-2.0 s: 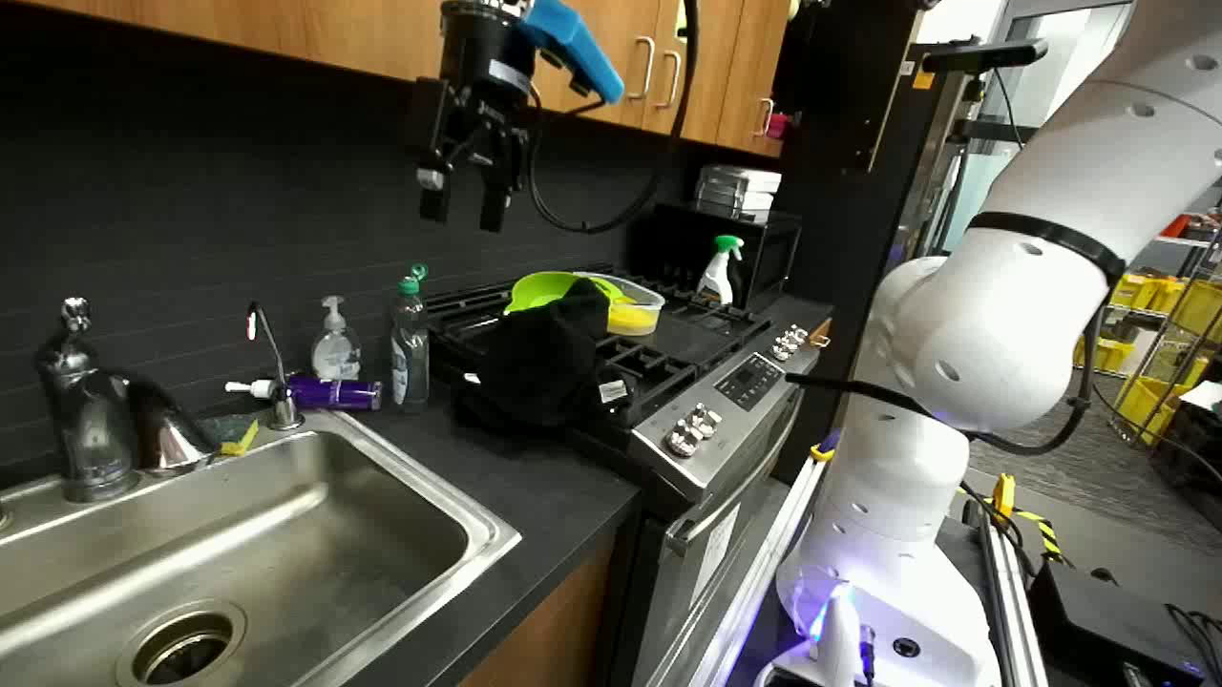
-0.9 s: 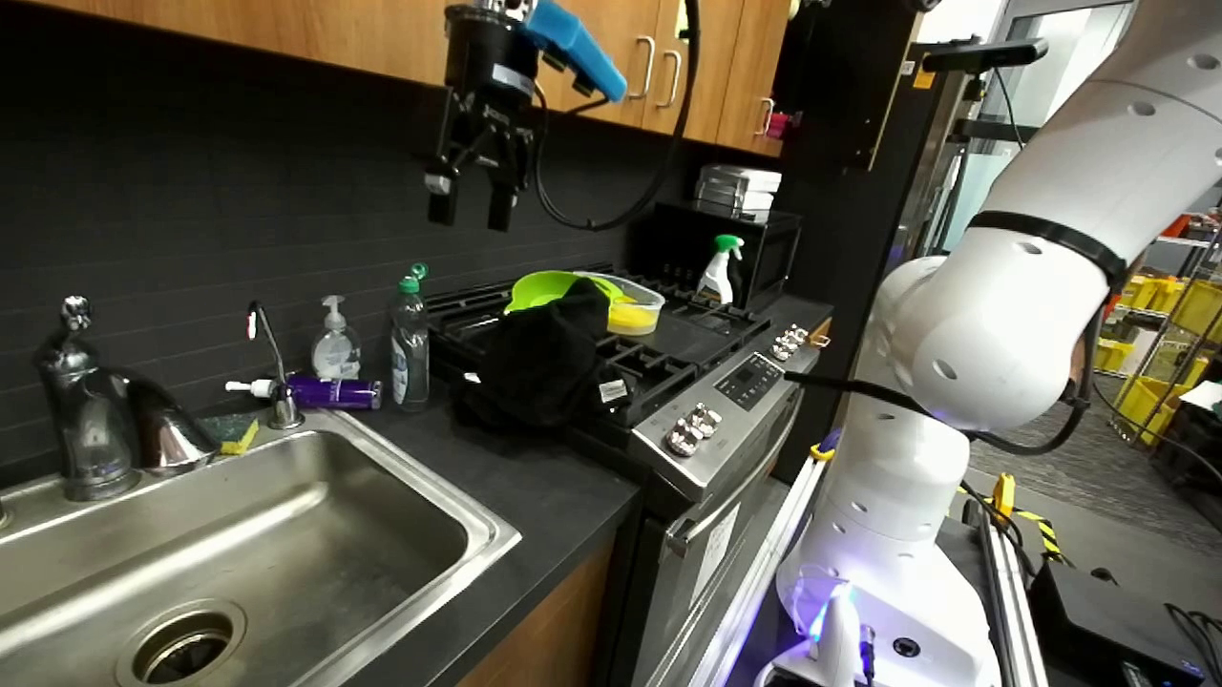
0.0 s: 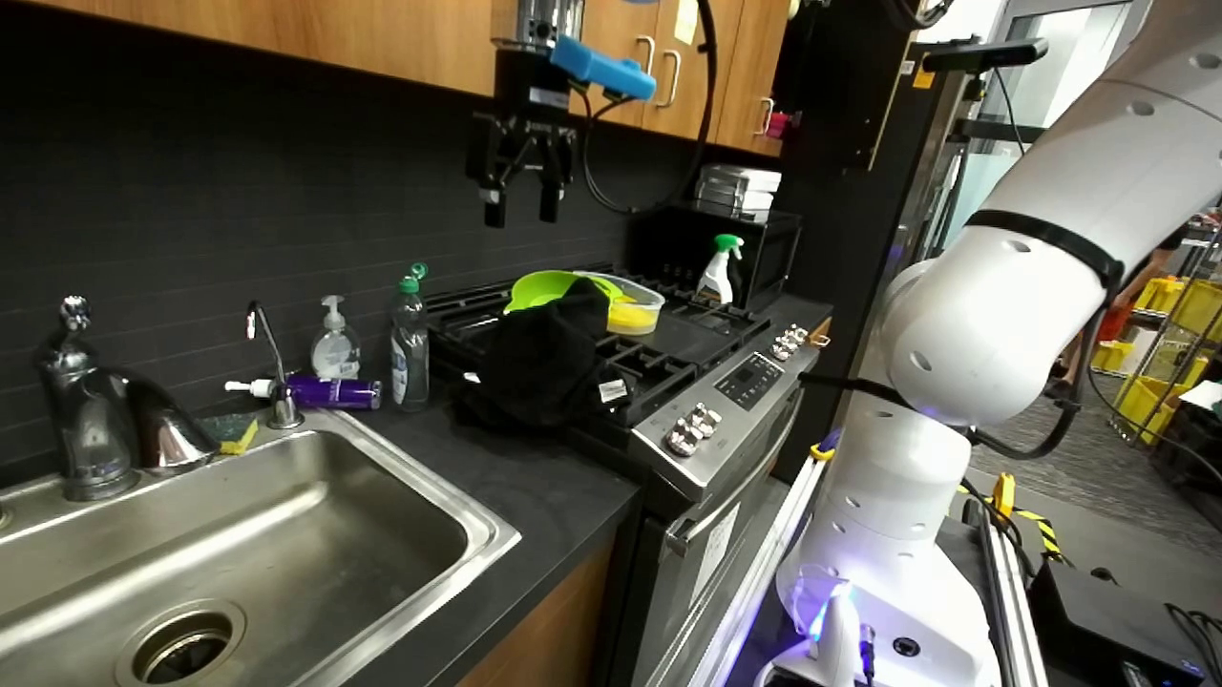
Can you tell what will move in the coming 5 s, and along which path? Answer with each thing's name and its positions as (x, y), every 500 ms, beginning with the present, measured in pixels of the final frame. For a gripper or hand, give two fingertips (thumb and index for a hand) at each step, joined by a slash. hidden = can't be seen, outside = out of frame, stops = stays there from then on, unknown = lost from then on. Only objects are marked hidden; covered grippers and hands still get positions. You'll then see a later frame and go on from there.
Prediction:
human hand on the right: outside outside outside outside outside outside outside (1138, 298)/(1142, 303) (1142, 310)/(1147, 316) (1147, 323)/(1152, 329) (1151, 336)/(1157, 342)
gripper: (545, 223)/(496, 228) (545, 223)/(496, 228) (582, 219)/(534, 229) (617, 239)/(567, 243) (603, 301)/(561, 311) (612, 296)/(562, 306) (615, 286)/(568, 303) (580, 292)/(532, 310) (567, 301)/(518, 319) (611, 300)/(566, 318) (604, 305)/(557, 319)

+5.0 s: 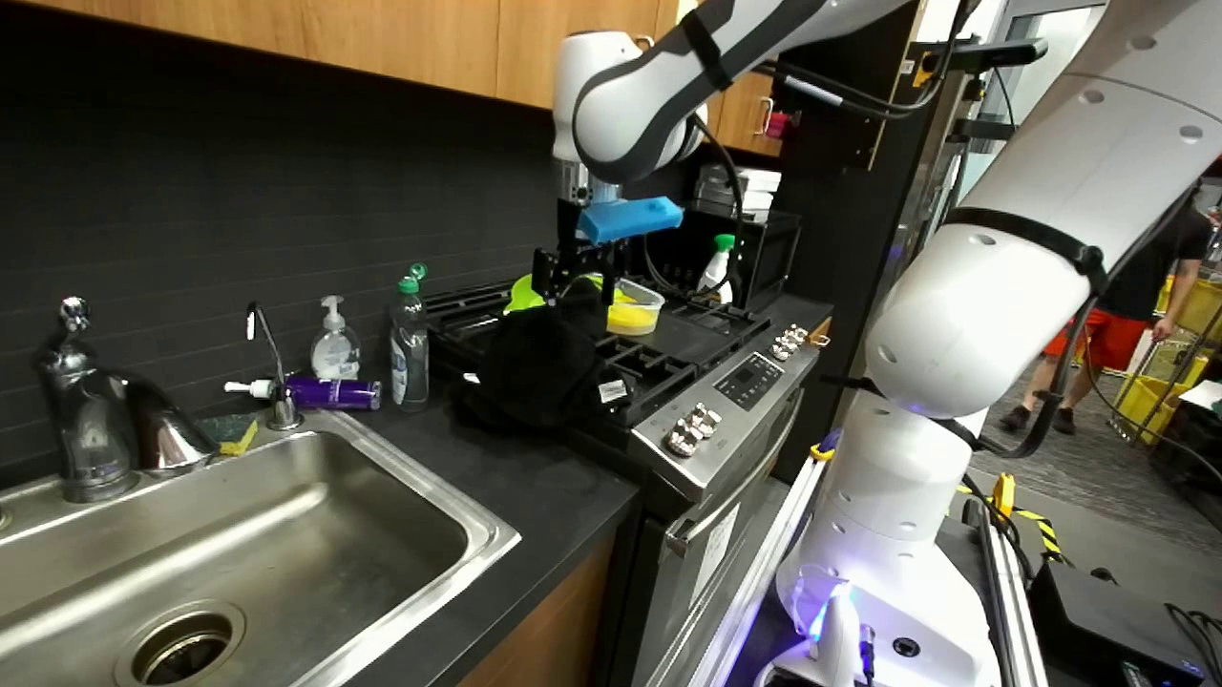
black cloth: (542, 363) (542, 363) (542, 363) (542, 363) (542, 363) (542, 363) (542, 361) (542, 346) (545, 319) (568, 291) (600, 271)
human hand on the left: outside outside outside outside outside outside (1094, 260)/(1106, 269) (1139, 236)/(1149, 242) (1211, 193)/(1218, 194) (1211, 242)/(1218, 250) outside
human hand on the right: (1151, 336)/(1157, 342) (1127, 340)/(1131, 346) (1110, 352)/(1116, 358) (1103, 361)/(1109, 368) (1090, 362)/(1096, 370) (1085, 366)/(1091, 373) (1112, 377)/(1115, 385) (1130, 385)/(1134, 395) outside outside outside
gripper: (604, 305)/(557, 319) (601, 320)/(553, 334) (604, 342)/(558, 361) (572, 329)/(527, 352) (582, 306)/(541, 330) (584, 316)/(546, 337) (569, 328)/(554, 335) (562, 313)/(559, 314) (572, 228)/(569, 229) (608, 193)/(604, 194) (651, 153)/(647, 153)

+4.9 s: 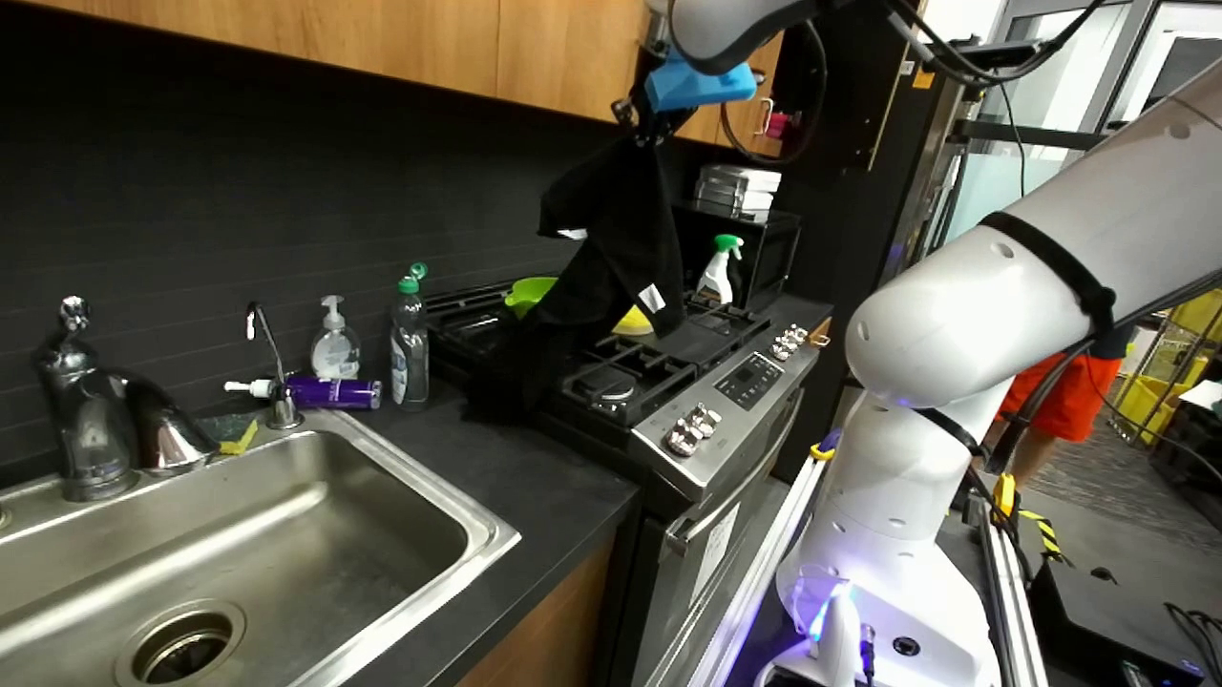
black cloth: (596, 271) (625, 270) (654, 270) (669, 262) (652, 243) (620, 249) (633, 257) (657, 265) (682, 273) (672, 353) (672, 353)
gripper: (645, 157)/(641, 158) (681, 142)/(677, 142) (701, 148)/(698, 149) (745, 153)/(742, 153) (648, 140)/(644, 141) (611, 154)/(607, 155) (686, 161)/(682, 162) (712, 164)/(708, 165) (720, 166)/(716, 167) (724, 178)/(714, 180) (729, 182)/(706, 187)

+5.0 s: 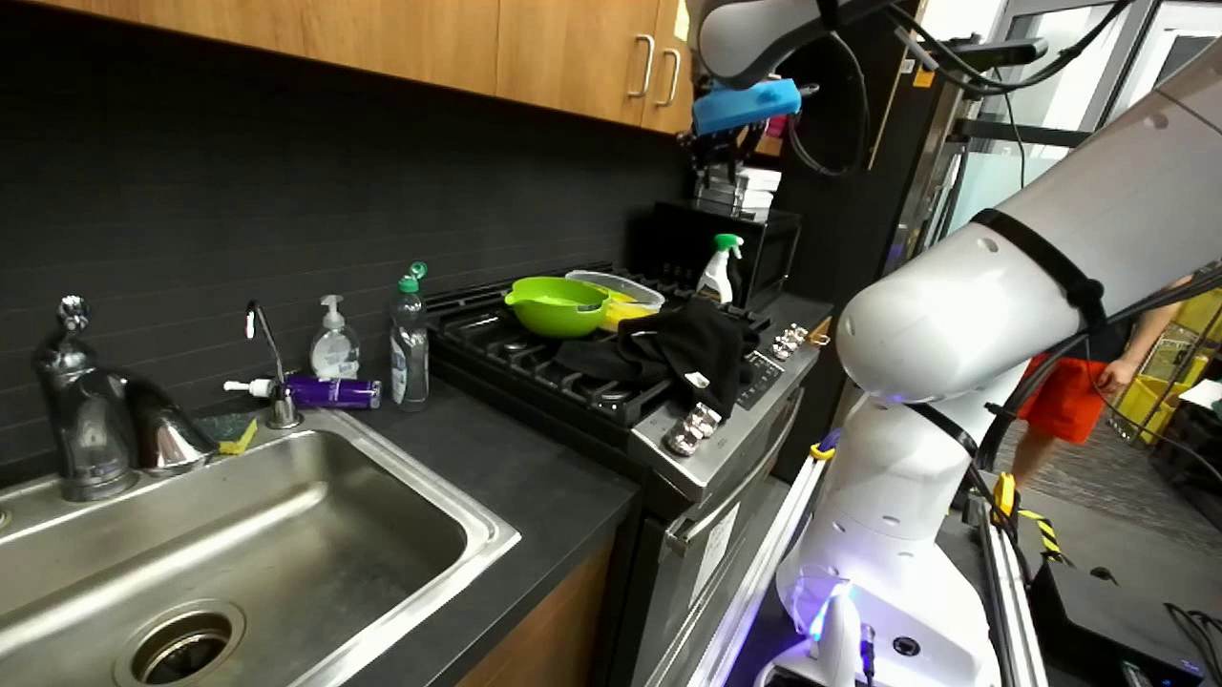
gripper: (729, 182)/(706, 187) (729, 182)/(706, 187) (752, 181)/(711, 194) (774, 192)/(726, 212) (772, 193)/(724, 212) (782, 221)/(736, 241) (784, 262)/(739, 277) (758, 278)/(713, 284) (754, 277)/(709, 285) (751, 280)/(707, 287) (743, 286)/(698, 290)

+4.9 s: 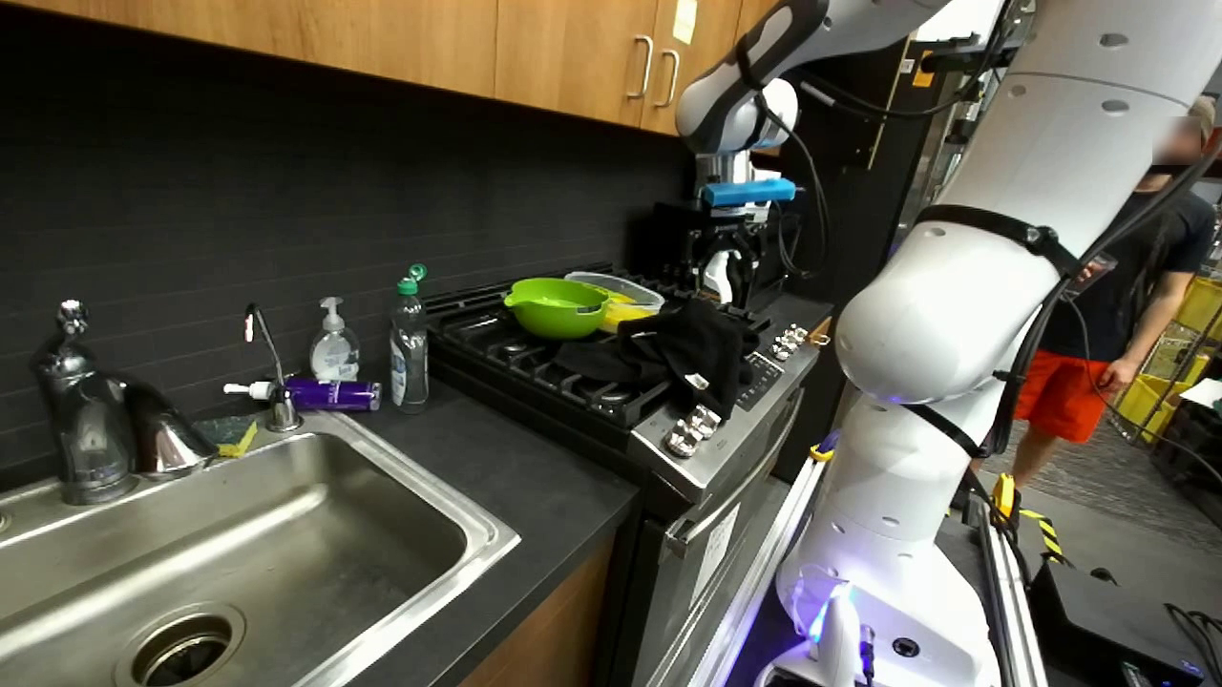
gripper: (747, 283)/(702, 289) (731, 295)/(687, 296) (732, 301)/(688, 302) (731, 309)/(688, 310) (729, 324)/(686, 325) (729, 327)/(687, 328) (729, 327)/(688, 328) (722, 321)/(681, 322) (710, 307)/(671, 308) stops

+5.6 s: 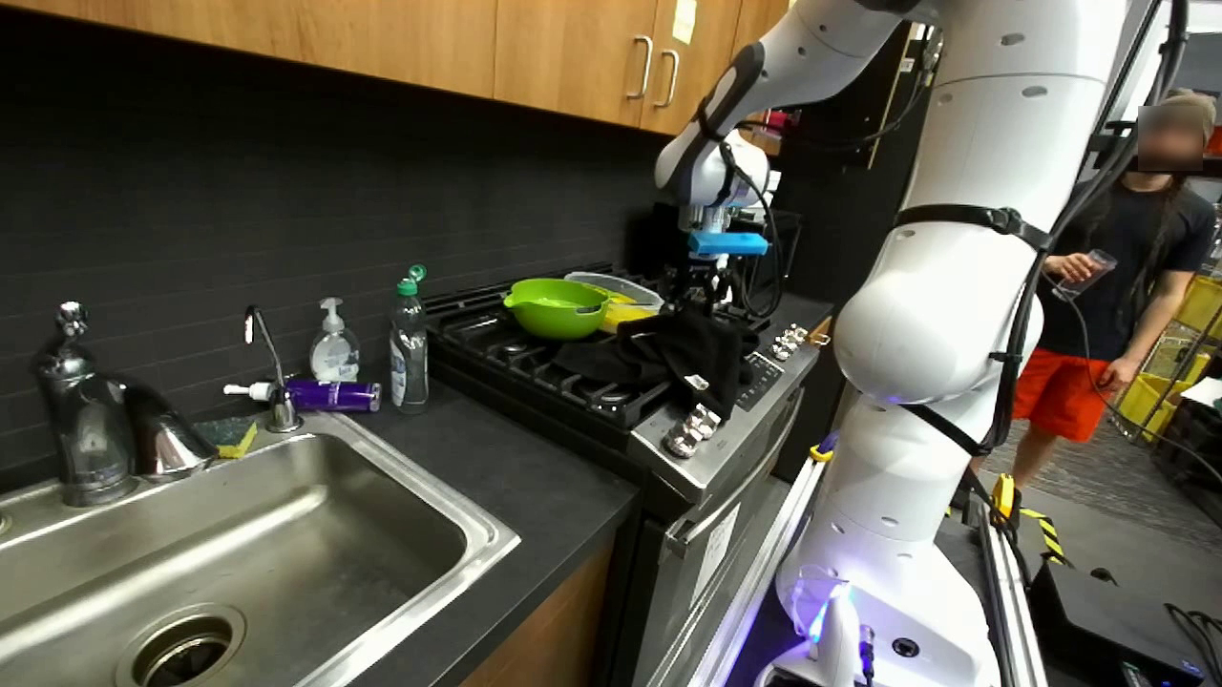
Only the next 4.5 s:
black cloth: (672, 353) (672, 353) (670, 345) (670, 340) (670, 334) (669, 328) (665, 320) (661, 312) stops
gripper: (706, 320)/(674, 322) (696, 326)/(686, 327) (688, 302)/(685, 302) (675, 282)/(673, 282) (675, 278)/(672, 278) (669, 259)/(666, 259) (659, 245)/(656, 245) (650, 241)/(647, 242) (642, 239)/(639, 239) (637, 237)/(634, 238)

